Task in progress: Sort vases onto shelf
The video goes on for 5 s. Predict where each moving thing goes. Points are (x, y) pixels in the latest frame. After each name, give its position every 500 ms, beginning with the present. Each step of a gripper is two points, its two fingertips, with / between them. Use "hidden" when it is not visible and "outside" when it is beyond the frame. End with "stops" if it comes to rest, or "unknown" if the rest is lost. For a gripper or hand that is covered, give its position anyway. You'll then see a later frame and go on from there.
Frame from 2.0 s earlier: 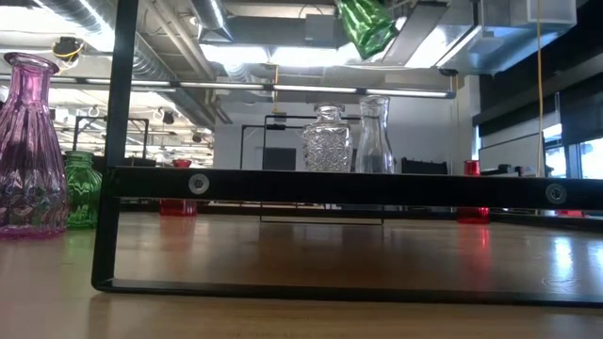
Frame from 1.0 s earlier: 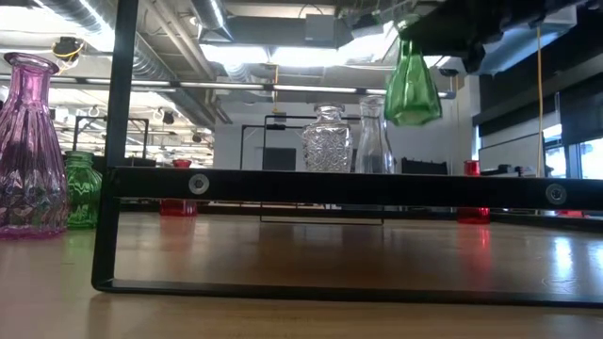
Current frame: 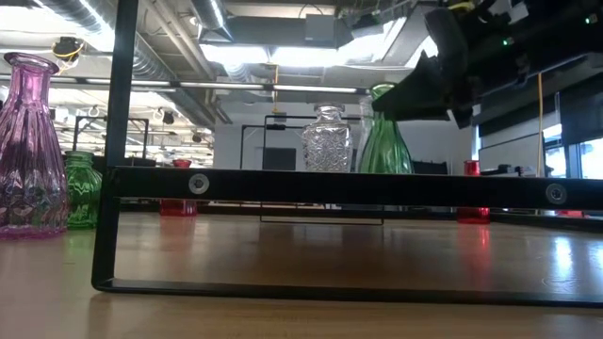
robot's left gripper: outside outside outside outside outside outside (212, 41)/(217, 40) (199, 104)/(201, 101) (214, 105)/(216, 100) stops
robot's right gripper: (375, 107)/(378, 111) (375, 111)/(383, 119) (374, 108)/(384, 119) (362, 86)/(374, 105) (359, 75)/(373, 90) outside/(410, 4) (430, 29)/(451, 34) (443, 123)/(459, 127) (457, 150)/(475, 150) (467, 169)/(483, 168) (469, 167)/(470, 167)

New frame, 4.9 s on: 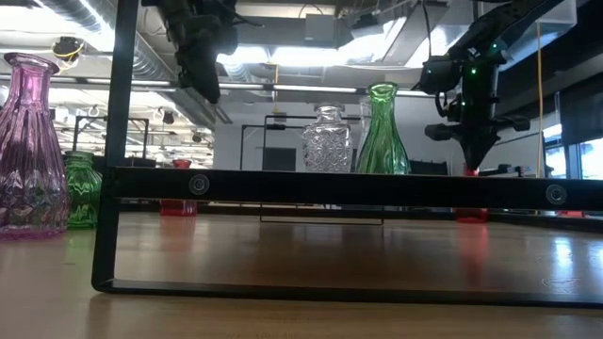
red ribbed glass bottle: (471, 192) (471, 192) (471, 192) (469, 192) (469, 192) (468, 191) (463, 189) (475, 175) (464, 132) (485, 72) (433, 92)
robot's left gripper: (216, 102)/(218, 97) (218, 100)/(220, 94) (219, 97)/(221, 91) (219, 97)/(221, 91) (219, 97)/(221, 90) (219, 97)/(221, 91) (224, 96)/(227, 89) (226, 95)/(228, 89) (231, 92)/(234, 85) stops
robot's right gripper: (471, 167)/(472, 167) (469, 167)/(474, 167) (454, 165)/(483, 164) (456, 171)/(475, 171) (461, 171)/(468, 171) (466, 165)/(474, 166) (458, 159)/(467, 160) (466, 138)/(475, 139) (461, 92)/(469, 95) (479, 23)/(482, 34) (436, 30)/(436, 42)

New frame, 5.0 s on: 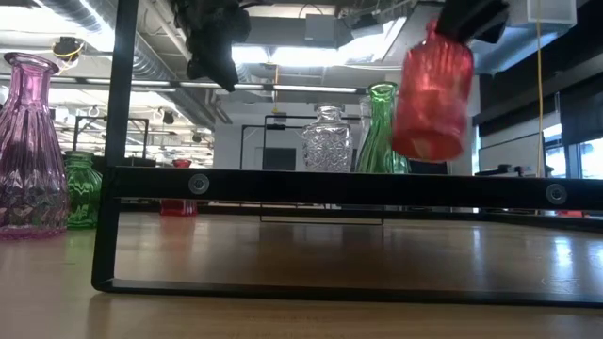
red ribbed glass bottle: (433, 92) (419, 113) (409, 115) (404, 118) stops
robot's right gripper: (436, 30)/(436, 42) (419, 61)/(418, 70) (401, 60)/(399, 72) (395, 54)/(393, 72) (402, 42)/(399, 61) (551, 21)/(525, 54) outside outside outside outside outside

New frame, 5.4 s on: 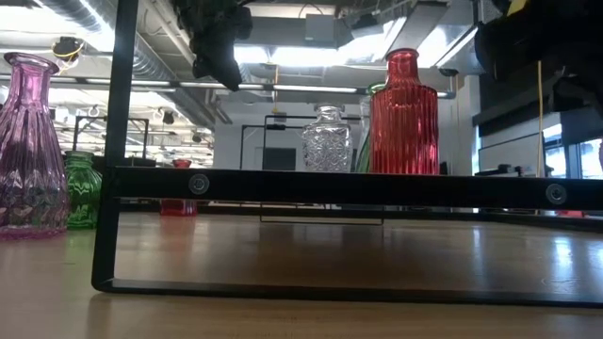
purple ribbed glass jar: hidden (577, 73) (538, 68) (499, 63) (486, 93) (479, 103) (480, 109) (483, 115) (483, 109) (474, 108) (473, 108)
robot's right gripper: outside (561, 63)/(561, 63) (501, 51)/(501, 51) (490, 36)/(490, 36) (479, 77)/(479, 77) (463, 81)/(463, 81) (469, 81)/(469, 82) (469, 77)/(465, 85) (465, 65)/(460, 78) (450, 56)/(448, 71) (461, 39)/(459, 58)

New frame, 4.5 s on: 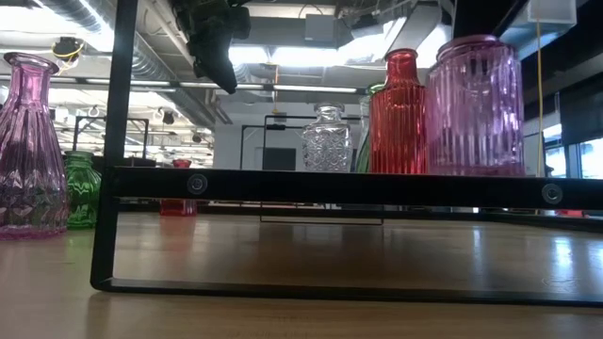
red round glass vase: hidden hidden hidden hidden hidden hidden hidden hidden (443, 15) (409, 16) (351, 18)
robot's left gripper: (234, 92)/(235, 87) (234, 92)/(235, 87) (233, 92)/(234, 87) (231, 83)/(231, 75) (228, 86)/(230, 78) (227, 86)/(231, 77) (227, 89)/(231, 82) (239, 74)/(241, 65) (280, 36)/(282, 10) outside outside
robot's right gripper: (450, 56)/(448, 71) (461, 39)/(459, 58) (520, 18)/(517, 32) outside outside outside outside outside outside outside outside

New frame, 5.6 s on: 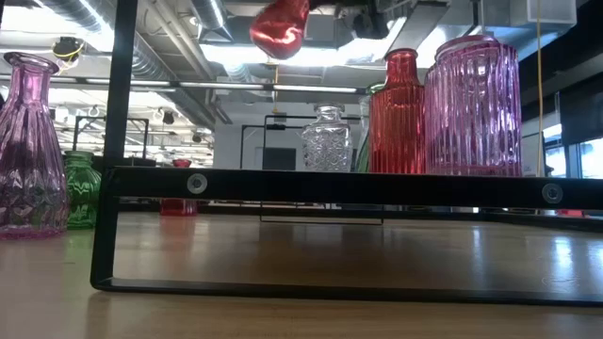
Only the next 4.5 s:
red round glass vase: (283, 21) (271, 8) (270, 7) (261, 11) (244, 26) (250, 44) (291, 85) (316, 113) (315, 122) (314, 132)
robot's left gripper: outside (301, 1)/outside outside (292, 7)/outside (269, 29)/(270, 18) (271, 16)/outside (284, 71)/(288, 55) (328, 98)/(335, 83) (322, 120)/(332, 101) (324, 117)/(333, 98)
robot's right gripper: outside outside outside outside outside outside outside outside/(433, 5) stops

